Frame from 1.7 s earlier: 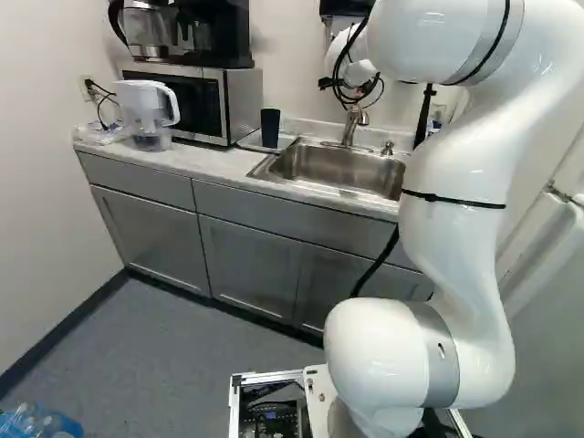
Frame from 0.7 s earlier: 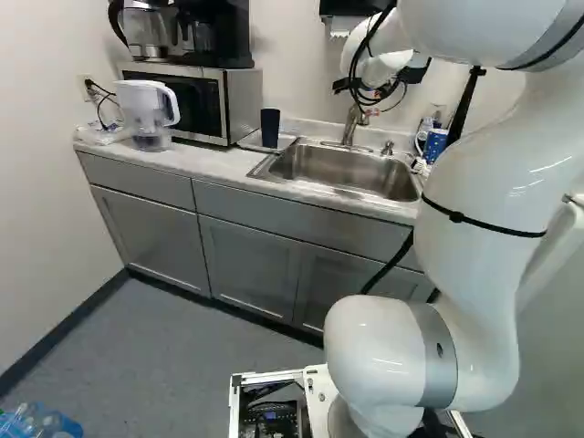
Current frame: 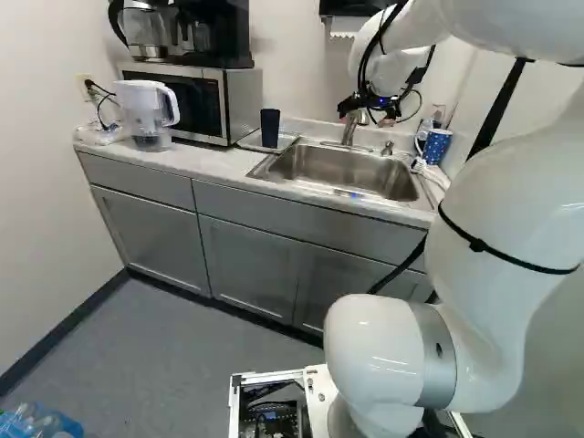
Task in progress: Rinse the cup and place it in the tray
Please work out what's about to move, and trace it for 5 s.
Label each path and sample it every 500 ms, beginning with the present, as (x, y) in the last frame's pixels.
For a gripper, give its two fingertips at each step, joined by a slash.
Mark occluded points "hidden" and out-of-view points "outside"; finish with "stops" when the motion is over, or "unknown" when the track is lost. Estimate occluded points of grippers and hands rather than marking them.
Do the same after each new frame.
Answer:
black two-finger robot gripper with red tips: (340, 117)/(384, 123) (342, 132)/(386, 138) (344, 146)/(387, 152) stops

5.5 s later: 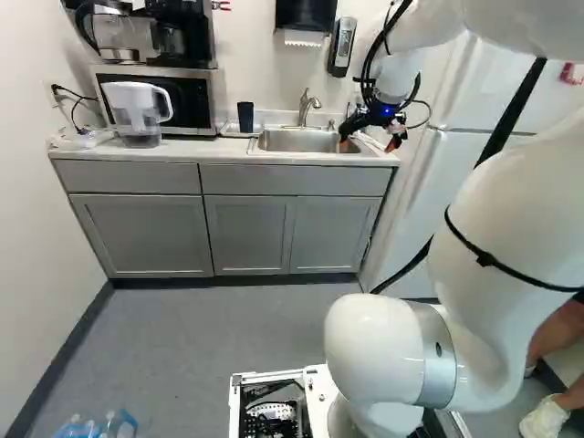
black two-finger robot gripper with red tips: (344, 146)/(387, 152) (344, 146)/(387, 152) (341, 148)/(384, 154) (335, 153)/(380, 159) (327, 159)/(374, 165) (319, 166)/(368, 172) (312, 176)/(362, 181) (305, 186)/(356, 191) (298, 196)/(349, 201) stops

